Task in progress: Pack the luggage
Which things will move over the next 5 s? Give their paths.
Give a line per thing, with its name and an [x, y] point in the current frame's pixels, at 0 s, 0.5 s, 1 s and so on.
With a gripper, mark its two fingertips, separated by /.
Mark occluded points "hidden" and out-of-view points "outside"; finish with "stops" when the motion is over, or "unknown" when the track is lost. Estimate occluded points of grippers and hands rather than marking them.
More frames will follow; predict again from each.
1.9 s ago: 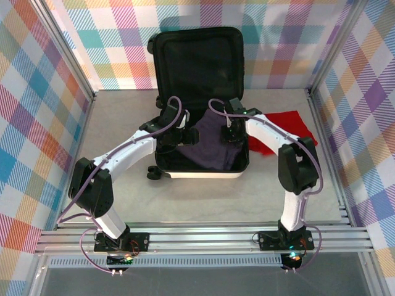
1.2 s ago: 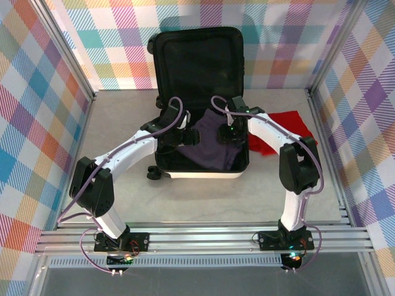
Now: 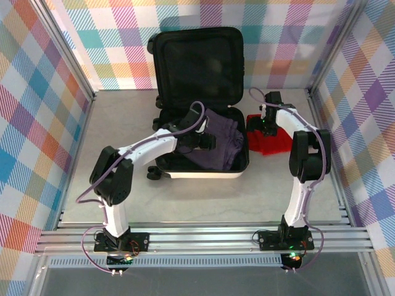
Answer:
folded red garment: [280, 132] [279, 132] [280, 133] [280, 133] [280, 133] [281, 133] [277, 131] [262, 128] [244, 127] [234, 127] [220, 130]
robot's left gripper: [204, 144]/[214, 145] [198, 136]/[209, 136] [195, 138]/[206, 138] [192, 136]/[203, 136] [191, 135]/[202, 136] [190, 136]/[201, 136] [190, 136]/[202, 137] [190, 138]/[201, 138] [158, 137]/[169, 135] [137, 151]/[149, 148] [143, 152]/[154, 149]
robot's right gripper: [249, 130]/[264, 133] [245, 130]/[261, 131] [248, 131]/[265, 133] [245, 136]/[263, 135] [247, 136]/[257, 135] [259, 135]/[259, 135] [258, 123]/[259, 124] [252, 115]/[252, 115] [240, 115]/[240, 115] [227, 114]/[228, 114] [201, 125]/[202, 125]

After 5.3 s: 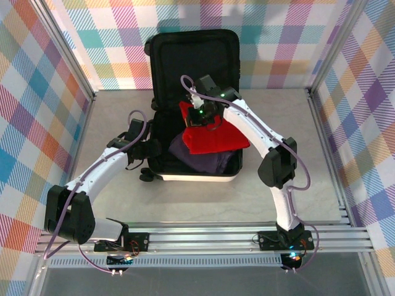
folded red garment: [212, 131] [202, 134] [197, 137] stops
robot's left gripper: [145, 151]/[156, 148] [145, 150]/[156, 148] [145, 145]/[156, 143] [150, 145]/[161, 142] [152, 145]/[163, 143] [153, 146]/[164, 143] [154, 144]/[165, 142] [168, 135]/[179, 133] [192, 140]/[202, 139] [191, 141]/[201, 140] [189, 134]/[200, 133]
robot's right gripper: [188, 125]/[189, 125] [176, 131]/[177, 131] [167, 130]/[175, 130] [208, 124]/[223, 124] [221, 141]/[236, 140] [225, 145]/[228, 144] [225, 155]/[228, 155] [223, 134]/[233, 134] [217, 133]/[222, 133] [217, 138]/[221, 139] [221, 127]/[228, 128]

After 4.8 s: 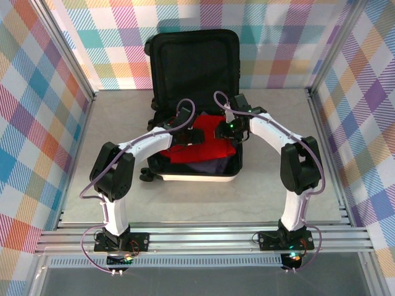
white hard-shell suitcase: [195, 106] [195, 106] [195, 106] [195, 106] [195, 106] [194, 106] [194, 105] [193, 119] [193, 133] stops
robot's left gripper: [190, 139]/[201, 138] [191, 132]/[202, 132] [182, 163]/[194, 164] [181, 181]/[193, 182] [183, 185]/[194, 185] [178, 184]/[190, 184] [177, 182]/[188, 181] [169, 175]/[180, 174] [149, 173]/[160, 170] [151, 185]/[162, 182] [158, 176]/[167, 173]
robot's right gripper: [217, 136]/[223, 137] [228, 102]/[236, 103] [228, 73]/[241, 73] [228, 57]/[245, 57] [227, 58]/[238, 57] [233, 54]/[234, 54] [235, 56]/[237, 56] [241, 94]/[242, 93] [246, 140]/[256, 134] [247, 119]/[265, 120] [236, 92]/[247, 96]

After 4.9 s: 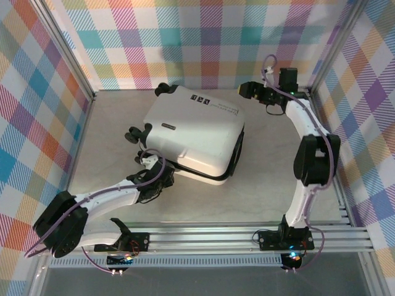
white hard-shell suitcase: [193, 133] [192, 129] [188, 135] [190, 132] [190, 130] [188, 128] [187, 123] [189, 119] [192, 114] [196, 109] [196, 109]
robot's left gripper: [158, 178]/[167, 175] [154, 169]/[163, 165] [141, 158]/[150, 153] [140, 127]/[148, 123] [130, 139]/[140, 134] [124, 148]/[137, 141] [140, 174]/[150, 167] [163, 175]/[173, 167] [176, 167]/[180, 158] [187, 160]/[187, 153] [182, 162]/[186, 154]
robot's right gripper: [238, 91]/[251, 95] [230, 104]/[239, 108] [221, 141]/[233, 141] [209, 162]/[222, 158] [226, 176]/[237, 174] [221, 174]/[232, 172] [213, 163]/[224, 161] [222, 167]/[233, 165] [222, 167]/[232, 166] [235, 148]/[244, 149] [234, 145]/[238, 146]

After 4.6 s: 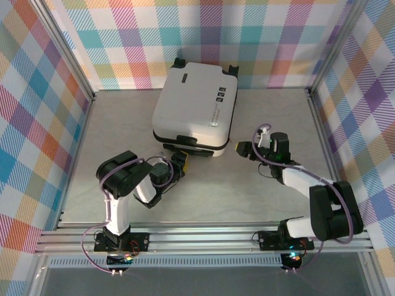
robot's left gripper: [186, 161]/[187, 154] [181, 161]/[185, 153] [173, 157]/[180, 150] [162, 158]/[171, 150] [144, 141]/[155, 133] [143, 140]/[154, 133] [145, 130]/[157, 123] [146, 127]/[158, 120] [145, 127]/[157, 120] stops
robot's right gripper: [237, 145]/[245, 147] [233, 145]/[237, 146] [231, 144]/[235, 145] [227, 144]/[231, 144] [227, 145]/[227, 145] [227, 148]/[227, 148] [231, 143]/[238, 144] [227, 140]/[234, 140] [228, 140]/[234, 141] [231, 138]/[235, 141] [232, 139]/[235, 143]

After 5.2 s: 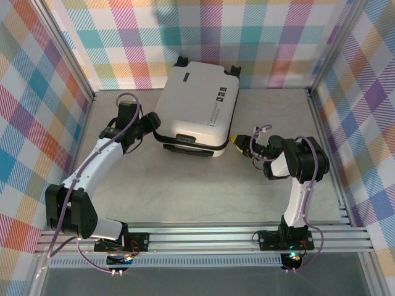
white hard-shell suitcase: [197, 108] [197, 108] [197, 108] [196, 109] [196, 109] [196, 109] [197, 114] [197, 120] [195, 125] [191, 130] [191, 130]
robot's left gripper: [143, 126]/[155, 120] [143, 126]/[155, 120] [143, 128]/[155, 122] [143, 128]/[155, 121] [143, 128]/[154, 122] [143, 128]/[155, 122] [140, 130]/[152, 124] [136, 135]/[148, 128] [134, 156]/[145, 150] [146, 172]/[155, 167] [154, 179]/[163, 172]
robot's right gripper: [232, 138]/[234, 142] [230, 134]/[232, 138] [229, 135]/[230, 138] [227, 139]/[228, 142] [227, 143]/[228, 145] [226, 146]/[226, 147] [230, 148]/[230, 148] [231, 157]/[231, 157] [221, 168]/[221, 168] [218, 171]/[218, 170] [218, 170]/[218, 170]

